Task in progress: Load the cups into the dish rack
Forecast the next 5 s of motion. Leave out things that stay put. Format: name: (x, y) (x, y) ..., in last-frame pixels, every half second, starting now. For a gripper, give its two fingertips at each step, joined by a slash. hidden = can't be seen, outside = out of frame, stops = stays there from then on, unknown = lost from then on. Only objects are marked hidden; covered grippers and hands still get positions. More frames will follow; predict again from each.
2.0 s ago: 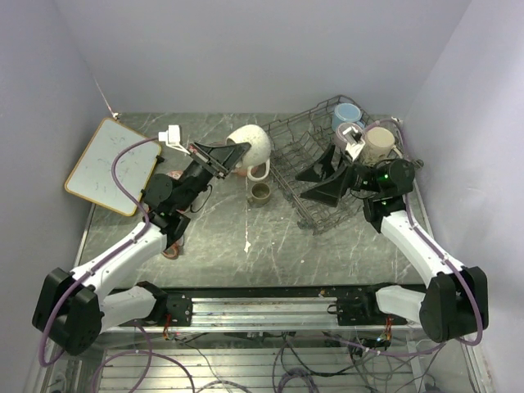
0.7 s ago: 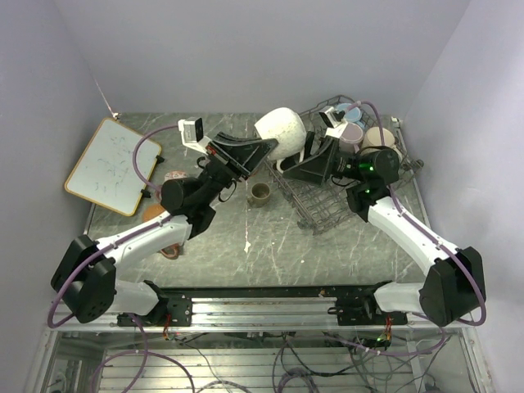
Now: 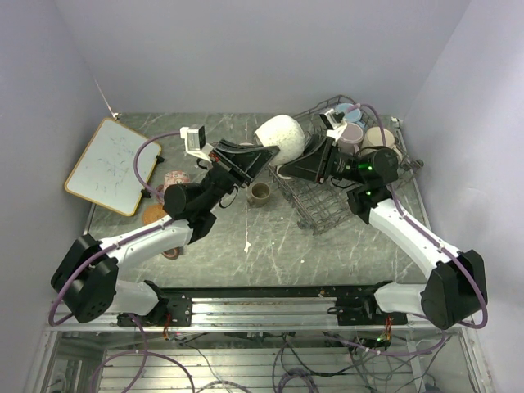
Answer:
white speckled mug: (280, 141) (282, 145) (297, 143) (307, 137) (303, 136) (299, 135) (290, 137) (281, 146) (276, 151) stops
robot's left gripper: (279, 148)/(279, 149) (279, 150)/(278, 155) (264, 164)/(267, 175) (227, 184)/(245, 189) (196, 175)/(226, 183) (182, 188)/(212, 195) (178, 186)/(208, 193) stops
robot's right gripper: (278, 169)/(276, 167) (280, 172)/(279, 171) (294, 166)/(294, 165) (304, 159)/(305, 158) (306, 147)/(309, 145) (305, 147)/(307, 145) (293, 154)/(295, 152) (285, 162)/(287, 160) (285, 165)/(287, 163) (284, 167)/(288, 163) (280, 164)/(290, 155)

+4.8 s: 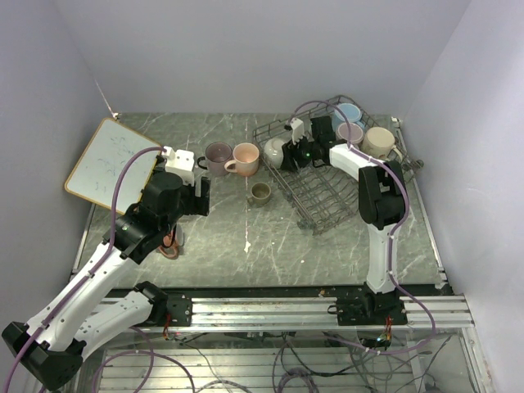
robot's left gripper: (178, 186)/(207, 192) (177, 186)/(207, 192) (177, 186)/(207, 192) (177, 186)/(207, 192) (177, 186)/(207, 192) (177, 186)/(207, 192) (182, 194)/(211, 199) (198, 190)/(225, 193) (207, 148)/(232, 156) (195, 135)/(218, 142) (203, 143)/(221, 149)
robot's right gripper: (281, 168)/(289, 160) (281, 159)/(291, 149) (283, 162)/(293, 153) (281, 166)/(290, 157) (278, 168)/(286, 161) (282, 159)/(295, 147) (291, 160)/(306, 143) (295, 194)/(304, 169) stops

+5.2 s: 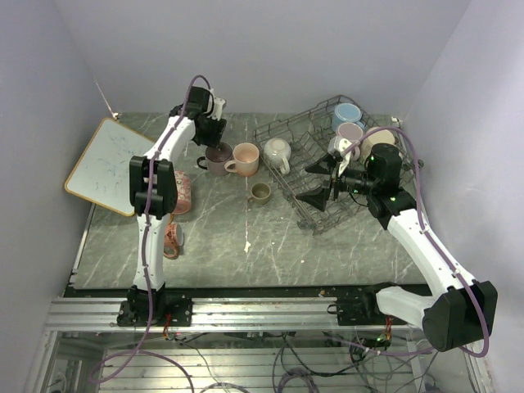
mauve mug with black handle: (217, 159) (218, 158) (218, 157) (208, 151) (213, 151) (230, 158) (255, 167) (288, 170) (296, 164) (305, 168) (303, 166)
robot's left gripper: (206, 144)/(220, 149) (213, 149)/(215, 150) (210, 151)/(211, 151) (195, 141)/(196, 141) (198, 146)/(199, 146) (208, 156)/(209, 156) (245, 166)/(245, 166) (280, 169)/(280, 169) (288, 163)/(288, 163) (298, 168)/(298, 168) (297, 166)/(297, 166)
robot's right gripper: (296, 195)/(305, 169) (296, 196)/(305, 170) (296, 196)/(304, 170) (296, 197)/(304, 171) (296, 198)/(301, 171) (296, 205)/(297, 179) (298, 202)/(295, 180) (294, 202)/(290, 184) (296, 200)/(291, 186) (297, 199)/(291, 188) (295, 193)/(294, 190)

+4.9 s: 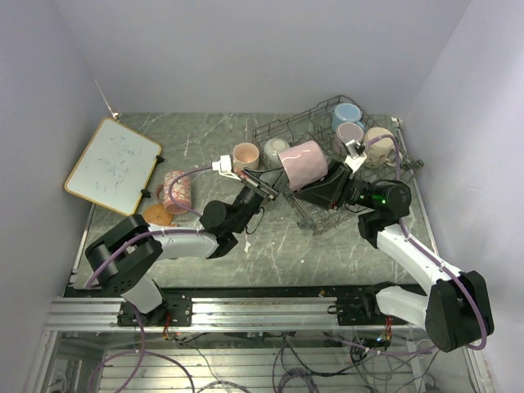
mauve mug with black handle: (303, 165) (303, 167) (308, 165) (311, 159) (312, 152) (312, 142) (313, 131) (305, 129) (304, 133) (301, 137) (300, 143)
robot's left gripper: (297, 166)/(297, 166) (296, 167)/(296, 167) (282, 179)/(283, 178) (256, 191)/(267, 191) (242, 197)/(266, 202) (225, 204)/(250, 209) (220, 207)/(244, 212) (217, 209)/(241, 213) stops
robot's right gripper: (295, 193)/(294, 190) (295, 192)/(294, 190) (299, 190)/(298, 188) (303, 183)/(303, 181) (306, 172)/(308, 170) (312, 158)/(315, 156) (315, 148)/(318, 146) (308, 146)/(311, 144) (307, 150)/(311, 148) (304, 153)/(307, 152) (302, 160)/(305, 159)

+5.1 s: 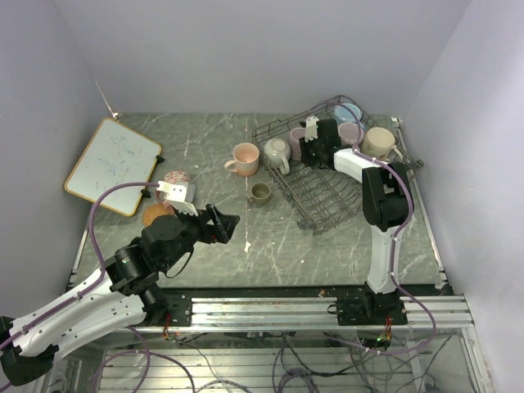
robot's left gripper: (214, 211)/(238, 215) (214, 212)/(238, 215) (213, 215)/(238, 219) (206, 213)/(233, 215) (198, 191)/(226, 190) (219, 166)/(244, 174) (226, 143)/(246, 152) (233, 145)/(248, 152) (237, 152)/(246, 157) (239, 150)/(246, 153) (242, 152)/(242, 152)
robot's right gripper: (301, 160)/(306, 158) (294, 160)/(311, 153) (297, 152)/(317, 142) (294, 157)/(311, 144) (301, 176)/(311, 159) (303, 180)/(310, 160) stops

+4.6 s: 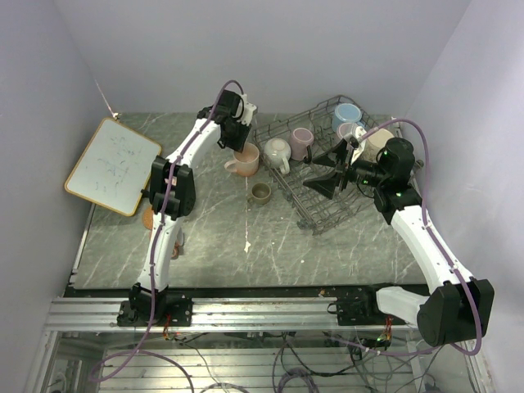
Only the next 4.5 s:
peach mug: (244, 160) (241, 158) (237, 154) (234, 149) (233, 156) (241, 162) (251, 167) (265, 168) (280, 169) (289, 170)
robot's left gripper: (240, 150)/(245, 153) (241, 152)/(241, 152) (232, 147)/(232, 147) (219, 141)/(219, 141) (218, 155)/(218, 155) (214, 160)/(214, 160) (235, 166)/(235, 166) (261, 171)/(261, 171) (273, 170)/(273, 170) (281, 169)/(281, 169)
robot's right gripper: (304, 181)/(312, 160) (304, 181)/(312, 160) (304, 182)/(311, 161) (303, 184)/(309, 163) (304, 187)/(308, 165) (305, 192)/(305, 171) (303, 196)/(299, 176) (291, 204)/(285, 188) (288, 204)/(282, 190) (288, 203)/(282, 193)

